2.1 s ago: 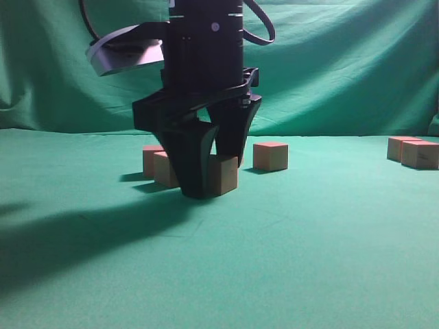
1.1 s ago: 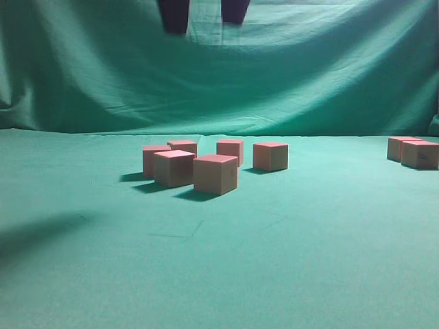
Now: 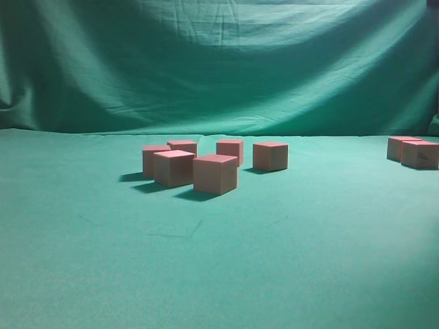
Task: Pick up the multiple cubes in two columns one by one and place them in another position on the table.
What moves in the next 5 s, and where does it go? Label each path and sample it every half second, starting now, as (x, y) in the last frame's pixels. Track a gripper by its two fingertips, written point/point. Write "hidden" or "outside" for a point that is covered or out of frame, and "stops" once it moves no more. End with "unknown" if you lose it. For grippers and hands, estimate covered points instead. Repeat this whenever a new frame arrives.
pink cube: (420, 155) (420, 155) (420, 155) (419, 155) (410, 141) (396, 61) (322, 33) (279, 43) (263, 107) (253, 149) (256, 159)
black gripper: outside (414, 118)/(438, 117) (398, 151)/(438, 150) (390, 161)/(437, 158) (395, 148)/(429, 145) (379, 66)/(416, 62) (299, 39)/(349, 33) (253, 51)/(306, 51) (240, 117)/(289, 115) (230, 159)/(278, 156) (233, 169)/(280, 166)

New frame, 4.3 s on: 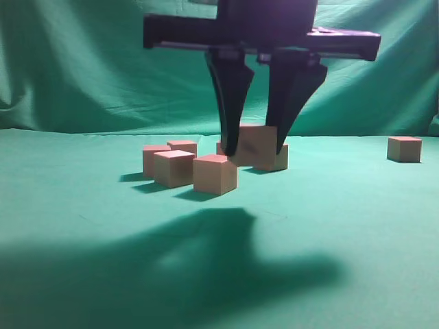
pink cube: (252, 145) (255, 155) (258, 165) (259, 177) (259, 181) stops
black gripper: (229, 155)/(278, 153) (232, 165)/(279, 162) (235, 176)/(281, 172) (238, 188)/(282, 182) (237, 192)/(281, 186) (232, 192)/(283, 186) (222, 195)/(290, 187) (215, 147)/(303, 142) (280, 7)/(378, 5) outside outside

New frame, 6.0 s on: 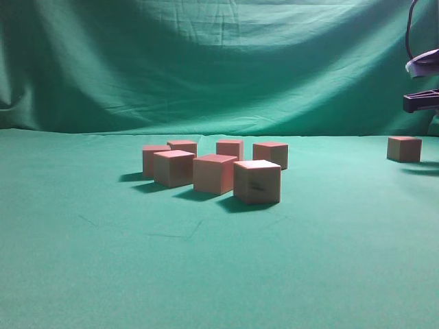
pink cube: hidden hidden hidden hidden (265, 63) (269, 139) (259, 177) (257, 183) (258, 185) (261, 196) (260, 195)
black gripper: outside outside outside outside (237, 81)/(289, 66) (246, 157)/(288, 143) (237, 195)/(276, 179) (236, 201)/(274, 184) (237, 202)/(274, 185) (239, 213)/(276, 194) (238, 212)/(276, 194)

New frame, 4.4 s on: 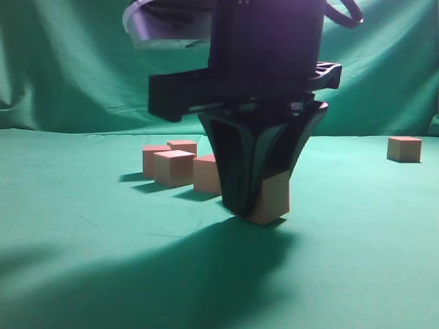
black gripper: (239, 213)/(276, 195) (238, 213)/(276, 194) (238, 212)/(276, 193) (237, 213)/(277, 193) (236, 215)/(278, 192) (234, 182)/(287, 162) (231, 139)/(297, 122) (229, 96)/(308, 82) (268, 82)/(344, 72) (325, 79)/(390, 73) (381, 77)/(435, 74)

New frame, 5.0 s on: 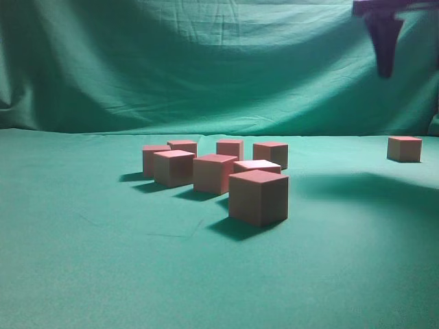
pink cube: (404, 149) (404, 149) (401, 149) hidden hidden hidden hidden (158, 52) (152, 150) (165, 178) (169, 186)
black gripper: (385, 77)/(438, 74) (371, 133)/(425, 128) (372, 155)/(417, 150) outside outside outside outside outside (126, 176)/(161, 164) (142, 204)/(170, 188) (148, 212)/(173, 195)

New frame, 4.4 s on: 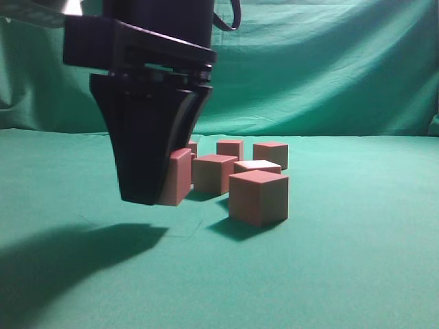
pink cube: (164, 176) (168, 184) (173, 192) (177, 200) (178, 203) stops
black gripper: (141, 202)/(169, 186) (147, 211)/(173, 193) (154, 219)/(176, 200) (160, 227)/(180, 207) (154, 232)/(181, 204) (146, 237)/(182, 200) (134, 237)/(184, 188) outside outside (438, 115)/(438, 114) (433, 139)/(438, 137)

